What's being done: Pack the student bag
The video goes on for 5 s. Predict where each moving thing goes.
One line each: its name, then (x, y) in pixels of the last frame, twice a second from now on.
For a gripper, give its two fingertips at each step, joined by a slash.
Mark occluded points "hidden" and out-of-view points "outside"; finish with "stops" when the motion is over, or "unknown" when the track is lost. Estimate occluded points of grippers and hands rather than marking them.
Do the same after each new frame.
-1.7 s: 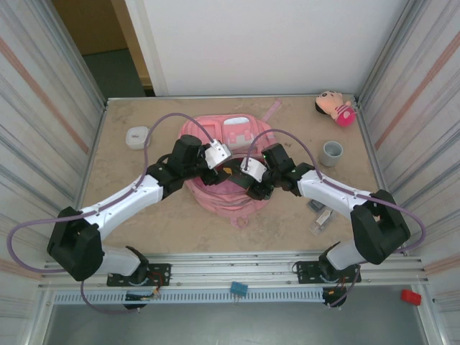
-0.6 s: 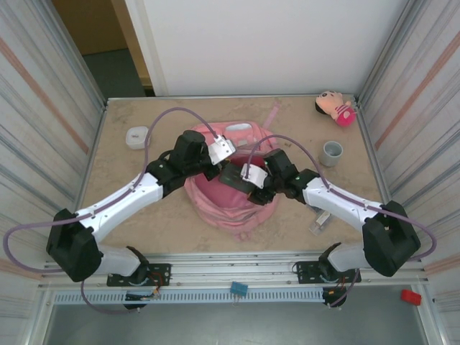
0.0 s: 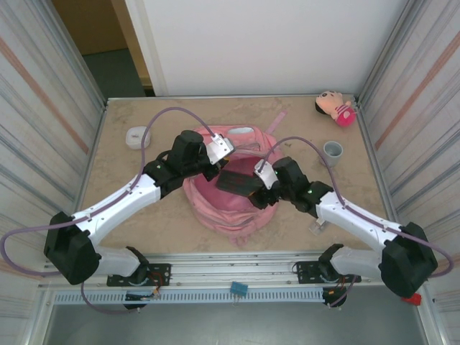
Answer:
flat black pencil case: (239, 184) (241, 187) (243, 189) (240, 187) (232, 180) (227, 171) (227, 164) (227, 159) stops
robot's right gripper: (252, 193)/(266, 177) (250, 199)/(270, 187) (268, 193)/(283, 194) (260, 197)/(268, 200) (242, 178)/(250, 180) (230, 191)/(238, 191) (233, 186)/(240, 186) (239, 162)/(244, 163) (257, 161)/(270, 164) (318, 191)/(336, 205) (314, 194)/(329, 205)

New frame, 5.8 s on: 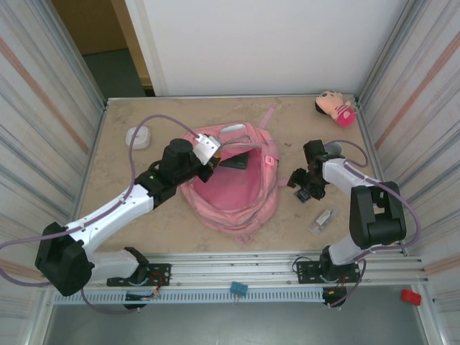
small dark rectangular box: (303, 193) (302, 192) (301, 190) (285, 189) (260, 189) (234, 188) hidden hidden hidden hidden hidden
robot's left gripper: (217, 151)/(219, 153) (217, 152)/(219, 154) (215, 152)/(217, 154) (214, 152)/(216, 154) (214, 152)/(216, 154) (215, 153)/(217, 155) (216, 154)/(218, 156) (239, 171)/(244, 178) (214, 165)/(230, 179) (194, 175)/(210, 182) (195, 193)/(208, 197)
robot's right gripper: (294, 185)/(311, 193) (299, 188)/(319, 198) (296, 185)/(309, 191) (295, 185)/(308, 189) (277, 174)/(289, 180) (235, 175)/(247, 186) (242, 164)/(253, 174) (250, 148)/(258, 160) (256, 161)/(264, 175) (256, 177)/(260, 182) (258, 169)/(260, 172)

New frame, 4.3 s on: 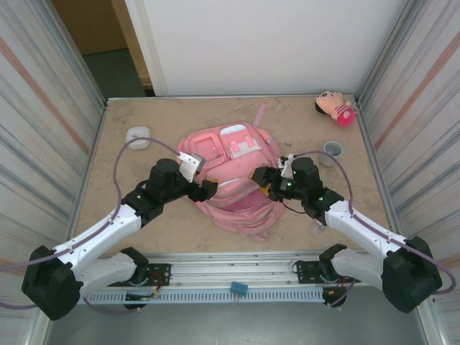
pink backpack: (232, 177) (233, 175) (233, 175) (233, 174) (232, 174) (228, 172) (228, 167) (229, 167) (230, 169) (230, 172) (231, 174)
robot's left gripper: (202, 171)/(218, 182) (196, 189)/(209, 193) (202, 194)/(212, 198) (211, 195)/(212, 195) (213, 198)/(214, 198) (217, 203)/(218, 204) (218, 192)/(225, 207) (212, 182)/(216, 198) (222, 188)/(222, 191) (225, 198)/(226, 200) (229, 201)/(230, 203)
robot's right gripper: (250, 174)/(257, 183) (258, 170)/(260, 173) (256, 163)/(258, 165) (258, 159)/(262, 166) (245, 189)/(249, 194) (242, 181)/(243, 182) (250, 167)/(251, 167) (252, 167)/(253, 168) (259, 165)/(260, 166) (270, 158)/(280, 161) (251, 198)/(263, 197)

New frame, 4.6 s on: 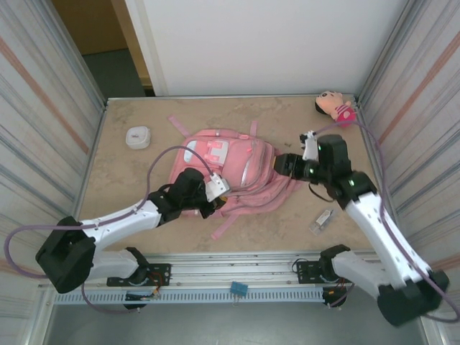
pink backpack: (230, 172) (231, 174) (233, 176) (232, 178) (229, 178) (225, 178) (224, 174) (222, 173) (217, 173) (212, 175) (212, 177)
robot's left gripper: (227, 197)/(227, 199) (229, 201)/(230, 203) (230, 200)/(230, 202) (228, 197)/(229, 198) (209, 188)/(221, 197) (185, 213)/(201, 207) (178, 185)/(192, 175) (178, 185)/(187, 175) (196, 197)/(200, 191) (183, 190)/(183, 189) (180, 186)/(192, 185)
robot's right gripper: (275, 160)/(285, 162) (245, 201)/(256, 199) (240, 197)/(245, 196) (259, 191)/(260, 191) (263, 197)/(264, 196) (257, 203)/(258, 203) (228, 217)/(229, 217) (207, 208)/(208, 207) (206, 210)/(207, 210) (234, 200)/(235, 200) (237, 202)/(238, 202)

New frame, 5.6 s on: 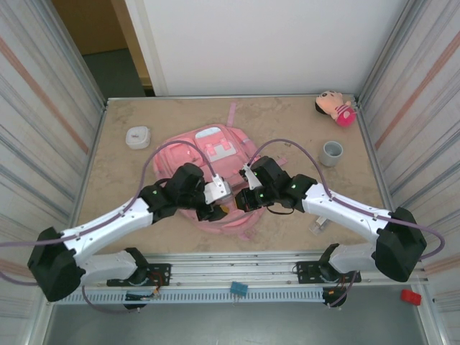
pink backpack: (213, 178) (212, 180) (212, 190) (211, 192) (215, 192) (222, 188) (224, 188) (224, 186) (221, 195) stops
robot's left gripper: (224, 196)/(228, 210) (227, 200)/(227, 202) (207, 203)/(208, 218) (233, 203)/(234, 217) (236, 210)/(236, 211) (231, 206)/(231, 221) (230, 194)/(237, 220) (237, 203)/(237, 204) (217, 198)/(218, 212) (225, 197)/(224, 222) (223, 200)/(222, 223)
robot's right gripper: (235, 202)/(236, 201) (244, 197)/(244, 197) (247, 201)/(248, 201) (243, 206)/(244, 206) (258, 192)/(258, 192) (266, 173)/(272, 174) (267, 184)/(279, 187) (273, 186)/(286, 190) (276, 182)/(288, 185) (274, 180)/(286, 180) (270, 182)/(281, 180)

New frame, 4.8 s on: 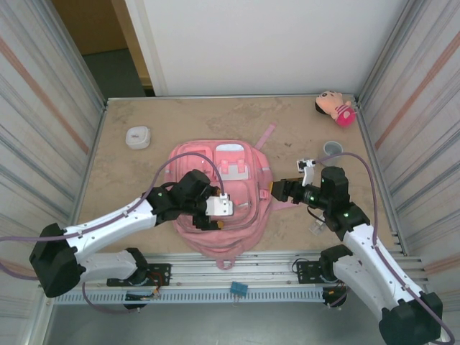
robot's left gripper: (223, 199)/(223, 222) (223, 203)/(222, 227) (221, 215)/(221, 215) (217, 209)/(217, 210) (217, 209)/(217, 209) (216, 208)/(216, 208) (216, 207)/(216, 207) (216, 203)/(216, 204) (216, 201)/(216, 202) (221, 200)/(221, 201) (223, 198)/(223, 199)
robot's right gripper: (270, 182)/(281, 180) (269, 182)/(280, 179) (267, 184)/(277, 181) (251, 190)/(258, 186) (237, 191)/(242, 185) (243, 195)/(245, 192) (245, 195)/(245, 195) (242, 197)/(243, 197) (243, 200)/(245, 199) (240, 203)/(240, 203) (242, 191)/(249, 190)

